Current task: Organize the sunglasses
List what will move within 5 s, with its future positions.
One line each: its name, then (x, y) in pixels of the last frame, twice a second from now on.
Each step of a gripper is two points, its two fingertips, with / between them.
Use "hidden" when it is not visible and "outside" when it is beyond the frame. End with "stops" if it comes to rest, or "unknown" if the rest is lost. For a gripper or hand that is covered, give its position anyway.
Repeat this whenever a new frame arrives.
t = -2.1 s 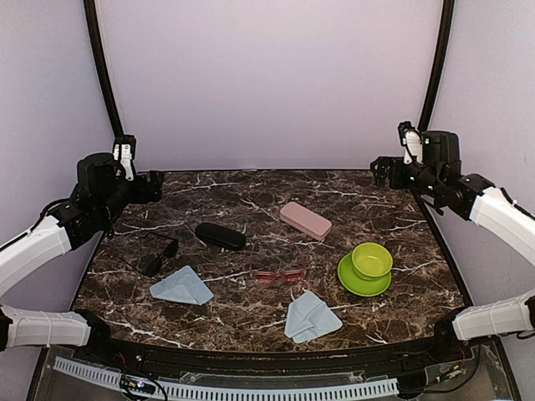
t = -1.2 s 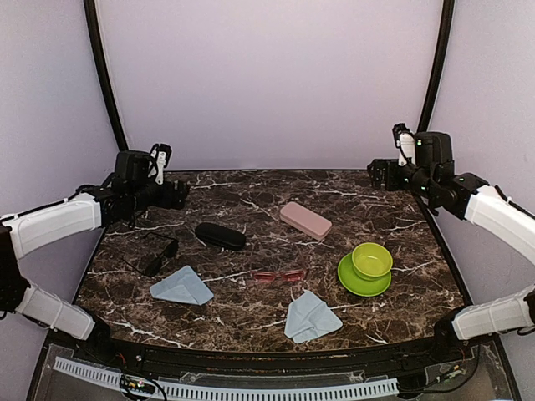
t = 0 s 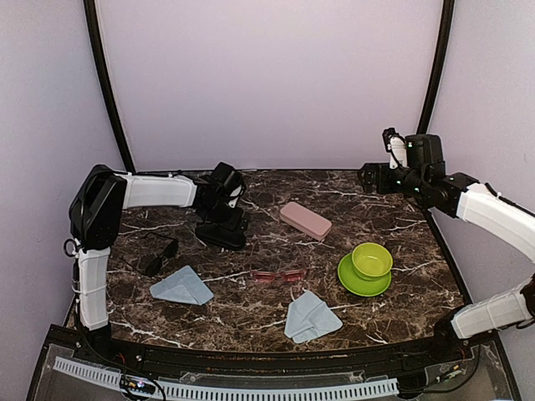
black glasses case: (221, 236) (219, 237) (217, 241) (213, 242) (210, 242) (210, 242) (210, 241) (212, 235) (232, 211) (262, 214) (276, 205)
robot's left gripper: (220, 218)/(246, 229) (217, 223)/(243, 236) (210, 228)/(237, 243) (203, 234)/(232, 248) (196, 239)/(226, 250) (200, 242)/(231, 251) (204, 244)/(227, 250) (200, 240)/(221, 246) (222, 224)/(239, 229) (251, 232)/(263, 238) (264, 228)/(272, 235)
robot's right gripper: (358, 173)/(389, 171) (357, 178)/(388, 176) (357, 182)/(388, 181) (356, 185)/(386, 184) (355, 186)/(385, 185) (352, 188)/(382, 187) (349, 189)/(378, 189) (345, 193)/(373, 193) (313, 200)/(336, 199) (288, 199)/(300, 196) (282, 210)/(283, 208)

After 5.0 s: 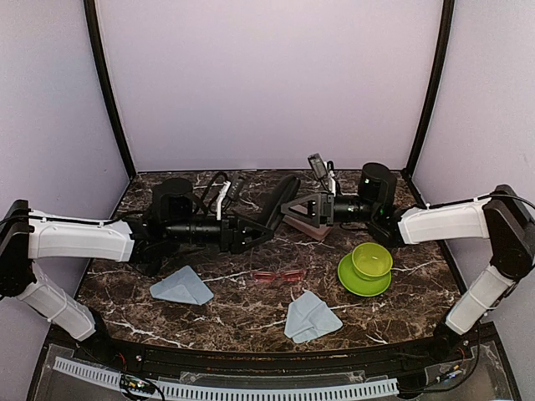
black glasses case: (278, 205) (281, 207) (281, 206) (278, 217) (276, 225) (275, 229) (275, 232) (275, 234) (274, 236) (271, 234) (268, 232)
robot's left gripper: (265, 228)/(272, 235) (268, 232)/(273, 238) (269, 232)/(273, 238) (266, 233)/(275, 242) (271, 227)/(281, 233) (271, 230)/(280, 237) (269, 234)/(277, 241) (268, 237)/(275, 243) (268, 239)/(275, 245) (266, 236)/(274, 243) (255, 233)/(267, 239)
robot's right gripper: (282, 210)/(282, 208) (283, 209)/(280, 207) (283, 209)/(280, 208) (281, 217)/(279, 216) (280, 223)/(278, 221) (280, 225)/(278, 223) (279, 230)/(277, 227) (279, 234)/(277, 230) (280, 236)/(277, 232) (277, 231)/(277, 229) (279, 233)/(281, 234)

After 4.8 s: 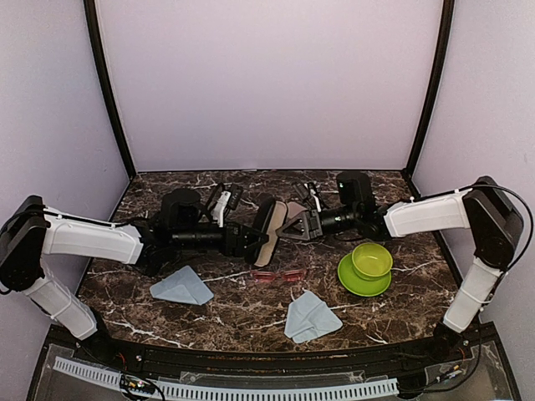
black glasses case: (267, 231) (270, 233) (269, 236) (242, 251) (224, 266) (223, 276) (221, 275) (219, 268) (221, 263) (220, 261) (216, 259)
robot's left gripper: (256, 233)/(268, 239) (261, 236)/(271, 242) (257, 235)/(268, 242) (232, 239)/(242, 249) (216, 262)/(223, 269) (216, 272)/(222, 276) (213, 273)/(217, 275) (209, 266)/(216, 268) (214, 257)/(220, 256) (211, 259)/(219, 256) (206, 252)/(217, 252)
robot's right gripper: (278, 232)/(280, 233) (281, 231)/(284, 232) (285, 230)/(292, 230) (290, 232)/(299, 228) (290, 235)/(300, 231) (289, 239)/(299, 235) (287, 244)/(297, 239) (285, 247)/(295, 242) stops

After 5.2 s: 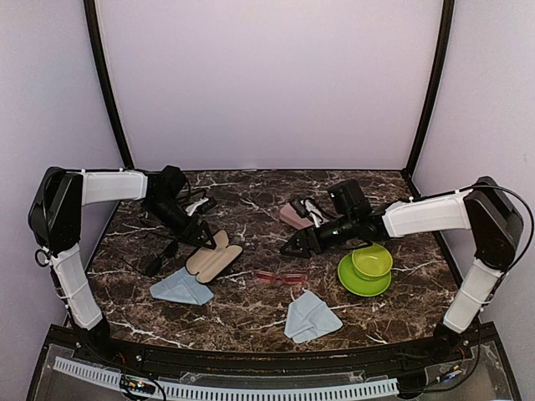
light blue cleaning cloth: (182, 287) (182, 287) (182, 287) (182, 287) (182, 287) (182, 287) (182, 287) (184, 288) (203, 296) (224, 305) (234, 309)
robot's left gripper: (204, 246)/(215, 247) (210, 244)/(217, 248) (214, 242)/(221, 248) (207, 224)/(219, 235) (176, 247)/(192, 251) (177, 279)/(190, 280) (183, 291)/(195, 292) (191, 303)/(206, 304) (208, 309)/(225, 311) (249, 319)/(267, 324) (257, 306)/(270, 312)
robot's right gripper: (281, 252)/(292, 247) (281, 253)/(292, 247) (281, 253)/(292, 248) (280, 256)/(292, 251) (279, 256)/(291, 251) (277, 259)/(288, 253) (277, 260)/(288, 254) (275, 262)/(287, 256) (276, 263)/(288, 257) (290, 257)/(304, 251) (296, 261)/(311, 255)

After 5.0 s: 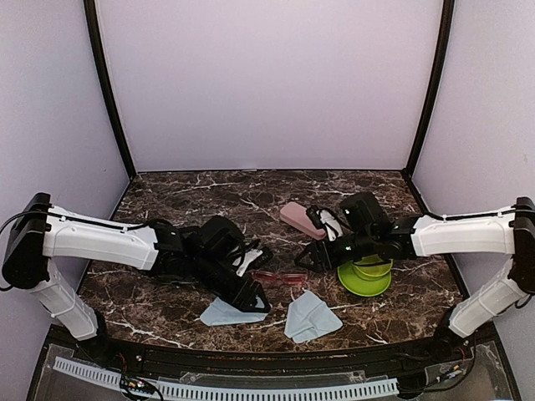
light blue cleaning cloth: (235, 309) (236, 308) (236, 308) (236, 308) (237, 309) (238, 310) (238, 315) (239, 324) stops
robot's left gripper: (256, 304)/(268, 309) (236, 297)/(244, 300) (233, 303)/(238, 307) (234, 308)/(239, 311) (238, 311)/(239, 312) (242, 314)/(243, 314) (245, 336)/(246, 336) (243, 337)/(252, 351) (218, 293)/(230, 302) (208, 276)/(223, 282) (218, 283)/(229, 287)
robot's right gripper: (296, 262)/(310, 257) (282, 281)/(295, 274) (281, 282)/(294, 275) (281, 282)/(294, 275) (281, 283)/(294, 276) (281, 283)/(294, 276) (280, 289)/(293, 282) (271, 310)/(283, 301) (266, 312)/(275, 305) (267, 316)/(273, 311) (273, 311)/(273, 311)

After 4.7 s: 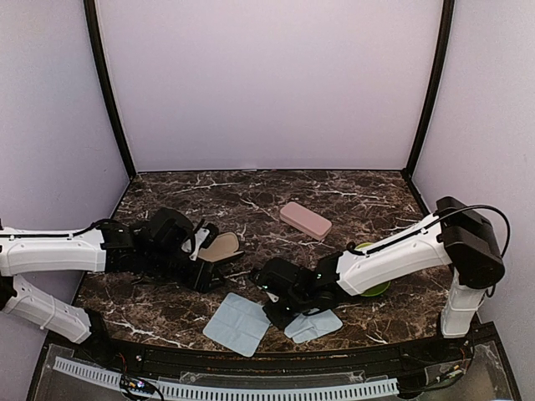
light blue cleaning cloth: (239, 324) (241, 323) (244, 322) (245, 320) stops
robot's left gripper: (209, 277)/(224, 283) (223, 289)/(232, 293) (228, 287)/(237, 291) (232, 286)/(239, 290) (229, 286)/(237, 291) (231, 289)/(236, 292) (234, 292)/(236, 294) (234, 292)/(235, 292) (233, 290)/(234, 290) (230, 291)/(231, 291) (231, 296)/(231, 297)
robot's right gripper: (269, 314)/(273, 311) (273, 309)/(274, 308) (277, 303)/(277, 302) (275, 301)/(275, 300) (274, 299)/(274, 298) (275, 298)/(275, 298) (275, 298)/(275, 298) (276, 297)/(276, 296) (274, 291)/(274, 290) (271, 293)/(271, 292) (269, 304)/(269, 304)

